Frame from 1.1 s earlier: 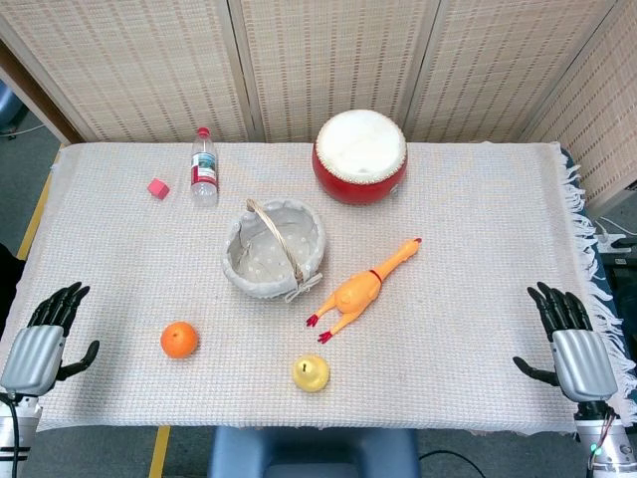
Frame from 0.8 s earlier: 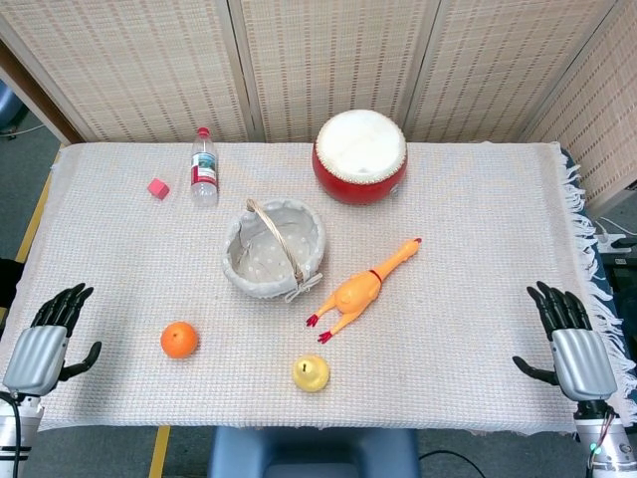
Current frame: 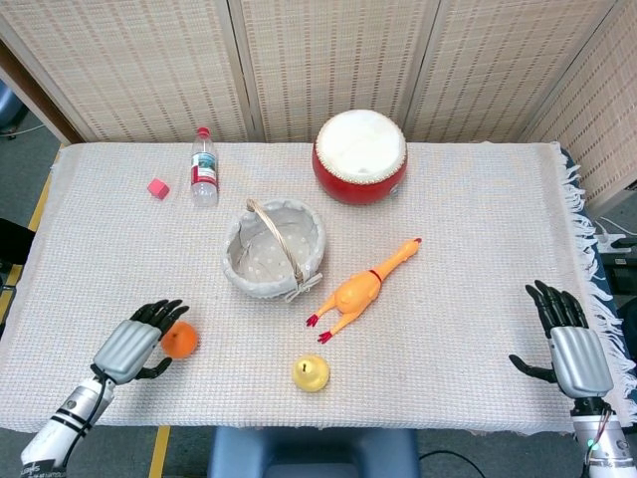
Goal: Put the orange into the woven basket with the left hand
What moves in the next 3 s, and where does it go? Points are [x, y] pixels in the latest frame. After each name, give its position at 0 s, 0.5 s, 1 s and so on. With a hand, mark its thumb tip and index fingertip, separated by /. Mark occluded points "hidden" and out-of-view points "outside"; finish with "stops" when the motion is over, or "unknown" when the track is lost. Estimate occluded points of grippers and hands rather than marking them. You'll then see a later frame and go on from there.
orange: [179, 340] [179, 340] [180, 335] [174, 304] [204, 259] [253, 244] [273, 248]
left robot hand: [170, 360]/[188, 308] [181, 358]/[201, 310] [177, 353]/[196, 313] [174, 322]/[186, 286] [206, 277]/[213, 237] [253, 262]/[264, 225] [249, 265]/[259, 220]

